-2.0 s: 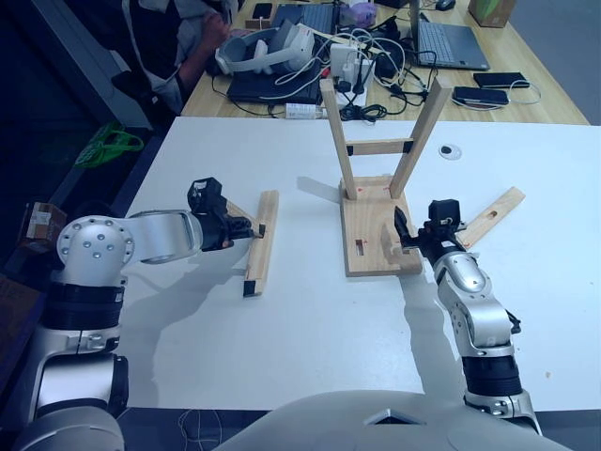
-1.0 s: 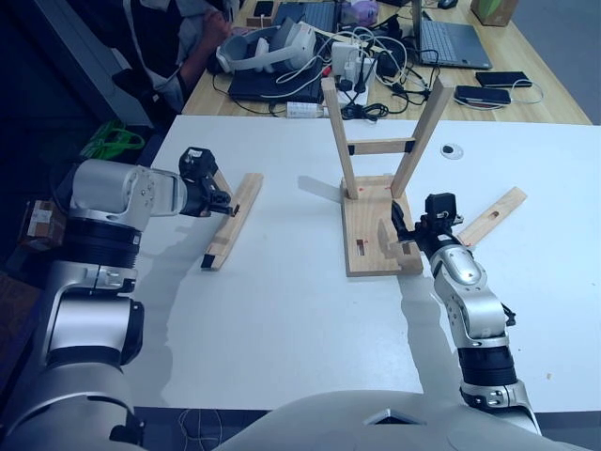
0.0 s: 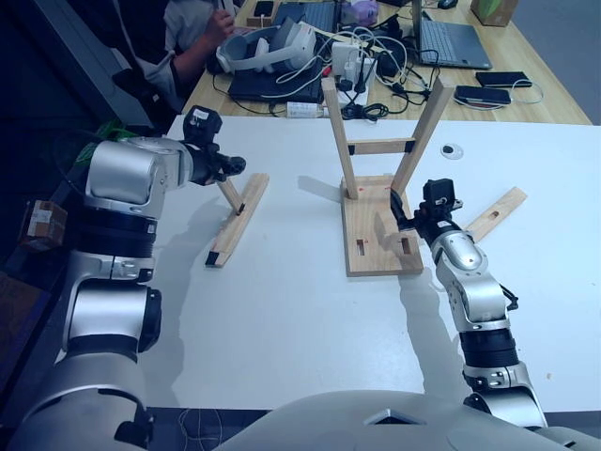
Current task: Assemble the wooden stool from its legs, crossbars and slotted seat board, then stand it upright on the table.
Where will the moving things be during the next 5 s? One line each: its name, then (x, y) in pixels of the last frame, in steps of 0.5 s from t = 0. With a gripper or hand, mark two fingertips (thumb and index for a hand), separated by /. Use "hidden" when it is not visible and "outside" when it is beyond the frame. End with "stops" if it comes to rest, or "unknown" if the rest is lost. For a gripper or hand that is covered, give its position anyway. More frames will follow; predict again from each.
wooden stool leg: (238, 220) (238, 220) (238, 220) (238, 220) (238, 220) (238, 220) (239, 220) (239, 219) (239, 218) (228, 214) (223, 211)
short wooden crossbar: (225, 185) (225, 185) (225, 185) (225, 185) (225, 185) (225, 185) (226, 187) (226, 184) (233, 185) (210, 196) (197, 201)
left gripper: (245, 163)/(218, 148) (236, 128)/(207, 116) (201, 55)/(162, 52) (206, 43)/(159, 40) (186, 26)/(133, 26) (180, 30)/(130, 31) (207, 99)/(165, 99) (176, 101)/(133, 97) (225, 51)/(173, 45) (211, 130)/(172, 130) (208, 200)/(177, 196)
right gripper: (392, 190)/(432, 185) (392, 181)/(432, 176) (413, 156)/(456, 154) (409, 147)/(452, 146) (410, 151)/(450, 151) (409, 152)/(450, 151) (408, 145)/(448, 144) (409, 143)/(450, 144) (410, 144)/(450, 145) (411, 147)/(450, 146) (411, 152)/(450, 150)
human hand: (228, 16)/(227, 10) (228, 19)/(224, 12) (234, 20)/(244, 26) (236, 19)/(247, 29) (232, 18)/(238, 19) (233, 19)/(239, 21) (239, 26)/(252, 34) (238, 21)/(251, 29) (228, 17)/(230, 14) (226, 16)/(226, 10) (225, 15)/(225, 10)

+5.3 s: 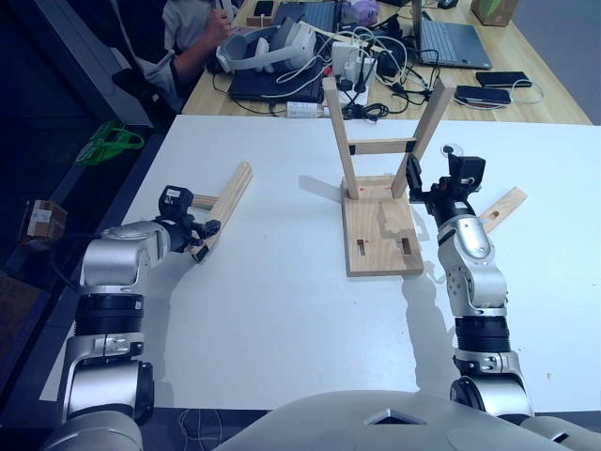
wooden stool leg: (223, 211) (223, 211) hidden hidden (307, 7) (356, 19) (377, 49) (416, 108) (455, 167) (481, 192) (482, 179)
short wooden crossbar: (197, 201) (197, 199) hidden hidden hidden (363, 2) (375, 31) (399, 98) (422, 166) (439, 198) (441, 193)
left gripper: (219, 224)/(189, 215) (218, 226)/(196, 223) (189, 113)/(168, 111) (160, 0)/(139, 0) (278, 4)/(274, 16) (311, 16)/(307, 38) (296, 34)/(287, 53) (258, 56)/(231, 72) (220, 77)/(174, 90) (201, 93)/(145, 104) (208, 98)/(151, 109)
right gripper: (410, 155)/(451, 153) (406, 158)/(446, 157) (407, 90)/(415, 104) (408, 22)/(383, 52) (430, 0)/(402, 14) (438, 0)/(417, 9) (442, 24)/(433, 34) (462, 82)/(460, 91) (482, 141)/(486, 148) (495, 164)/(503, 171) (491, 148)/(500, 155)
human hand: (224, 15)/(224, 9) (232, 17)/(239, 27) (229, 16)/(233, 19) (226, 16)/(227, 11) stops

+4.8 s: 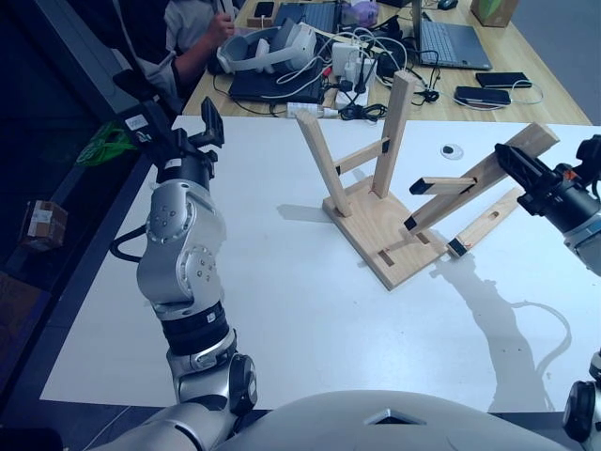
wooden stool leg: (484, 177) (481, 181) (474, 189) (454, 193) (451, 192) (453, 195) stops
short wooden crossbar: (442, 186) (439, 203) (434, 216) (412, 221) (408, 220) stops
wooden stool leg: (486, 222) (486, 222) (486, 222) (486, 222) (486, 222) (486, 222) (486, 222) (486, 222) (483, 220) (474, 214) (506, 144)
slotted seat board with two legs and crossbar: (372, 195) (372, 195) (372, 195) (353, 198) stops
left gripper: (208, 97)/(150, 109) (209, 99)/(152, 110) (213, 100)/(156, 111) (219, 102)/(163, 112) (221, 101)/(165, 111) (220, 101)/(165, 110) (224, 99)/(169, 107) (228, 97)/(172, 103) (230, 94)/(175, 100) (231, 90)/(176, 96) (184, 44)/(127, 51)
right gripper: (496, 145)/(504, 153) (484, 154)/(494, 157) (473, 165)/(485, 166) (448, 173)/(461, 173) (433, 178)/(448, 176) outside outside outside (456, 218)/(483, 227) (458, 226)/(479, 229) (483, 164)/(509, 163)
human hand: (227, 19)/(228, 14) (227, 17)/(228, 12) (248, 18)/(261, 25) (234, 19)/(245, 28) (229, 14)/(236, 25) (227, 14)/(234, 25) (228, 15)/(235, 25) (229, 16)/(237, 25) (230, 16)/(238, 26) (231, 16)/(240, 27) (234, 17)/(245, 26)

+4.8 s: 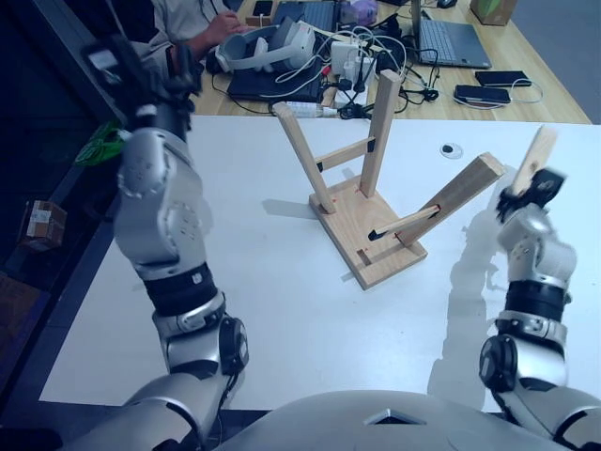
wooden stool leg: (452, 198) (452, 198) (452, 198) (452, 198) (452, 198) (452, 198) (452, 198) (450, 200) (438, 203) (435, 204) (414, 212)
short wooden crossbar: (405, 223) (405, 223) (405, 223) (405, 223) (405, 223) (405, 223) (405, 223) (401, 223) (384, 218) (380, 217) (360, 215)
wooden stool leg: (528, 169) (475, 106) (422, 43) (396, 4) (413, 3) (379, 3) (303, 88) (280, 129) (271, 111) (264, 136) (263, 151)
left gripper: (184, 44)/(127, 51) outside outside outside outside outside (292, 116)/(273, 106) (296, 96)/(278, 89) (283, 75)/(263, 72) (273, 101)/(254, 98) (262, 111)/(242, 113)
right gripper: (505, 191)/(526, 193) (449, 124)/(483, 119) (393, 57)/(439, 44) (363, 11)/(419, 0) (373, 1)/(434, 0) outside (532, 21)/(587, 9) (498, 72)/(544, 64) (466, 116)/(505, 110) (442, 189)/(474, 176) (411, 225)/(440, 206)

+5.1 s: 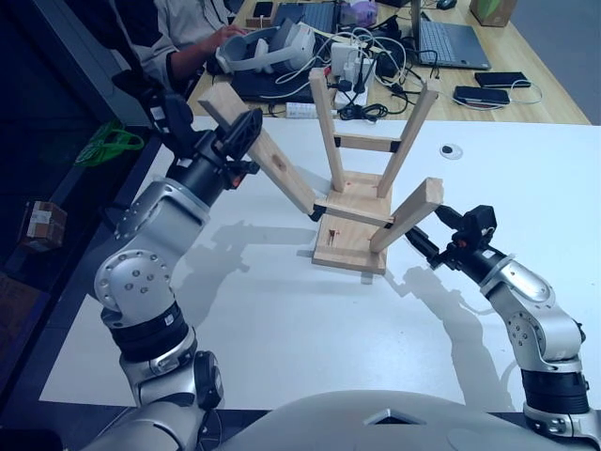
wooden stool leg: (408, 214) (403, 216) (403, 216) (398, 218) (405, 227) (410, 234) (416, 231) stops
short wooden crossbar: (353, 214) (349, 213) (349, 213) (347, 213) (351, 219) (356, 223) (362, 221) (368, 223) (368, 222) (363, 220) (367, 223)
wooden stool leg: (264, 151) (266, 186) (273, 187) (285, 186) (297, 193) (306, 197) (316, 196) (319, 200) (322, 197) stops
slotted seat board with two legs and crossbar: (361, 183) (362, 183) (362, 183) (363, 185) (373, 190) (380, 195) (383, 195) (382, 195) (384, 194) stops
left gripper: (259, 109)/(239, 114) (254, 148)/(236, 156) (260, 150)/(243, 158) (284, 150)/(266, 158) (300, 161)/(281, 166) (314, 168)/(293, 171) (332, 176)/(307, 175) (345, 195)/(314, 186) (335, 172)/(305, 164) (297, 82)/(265, 79) (327, 102)/(298, 91)
right gripper: (404, 226)/(433, 206) (409, 225)/(437, 205) (413, 223)/(440, 202) (414, 217)/(443, 196) (417, 218)/(445, 196) (419, 216)/(446, 194) (415, 209)/(446, 190) (415, 208)/(447, 190) (417, 207)/(448, 188) (420, 204)/(452, 185) (421, 181)/(452, 161)

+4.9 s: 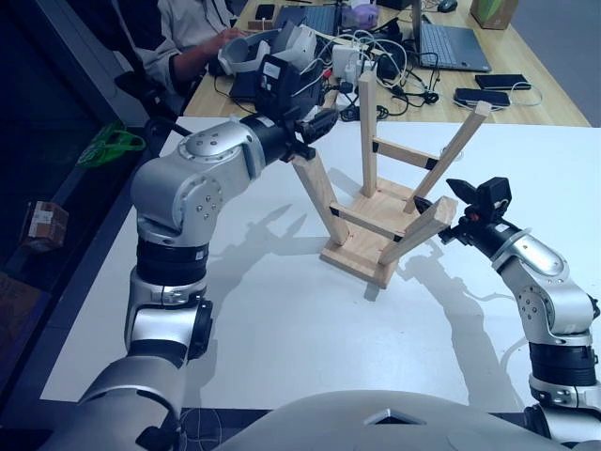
wooden stool leg: (420, 230) (422, 230) (434, 222) (461, 205) (488, 188) (494, 190) (497, 193) (498, 193) (499, 193) (503, 189) (507, 187)
short wooden crossbar: (367, 223) (368, 223) (383, 221) (417, 215) (451, 210) (459, 212) (462, 214) (461, 214) (461, 214) (472, 200) (480, 190)
wooden stool leg: (320, 194) (321, 195) (338, 199) (377, 209) (416, 219) (424, 225) (426, 227) (425, 227) (424, 227) (452, 195) (473, 170)
slotted seat board with two legs and crossbar: (387, 194) (386, 192) (387, 191) (391, 191) (395, 190) (395, 190) (395, 190) (395, 190) (395, 190) (404, 173) (411, 161)
left gripper: (338, 113)/(310, 100) (282, 57)/(248, 55) (251, 39)/(216, 43) (259, 77)/(227, 79) (267, 115)/(239, 116) (272, 125)/(246, 125) (272, 126)/(246, 127) (261, 128)/(235, 129) (261, 182)/(232, 183) (263, 190)/(234, 191) (264, 185)/(235, 187)
right gripper: (414, 197)/(446, 179) (446, 117)/(476, 90) (477, 58)/(507, 30) (507, 33)/(539, 16) (536, 7)/(571, 3) (494, 75)/(527, 69) (509, 91)/(534, 88) (442, 235)/(464, 219) (403, 251)/(430, 244) (418, 215)/(433, 226) (433, 192)/(438, 215)

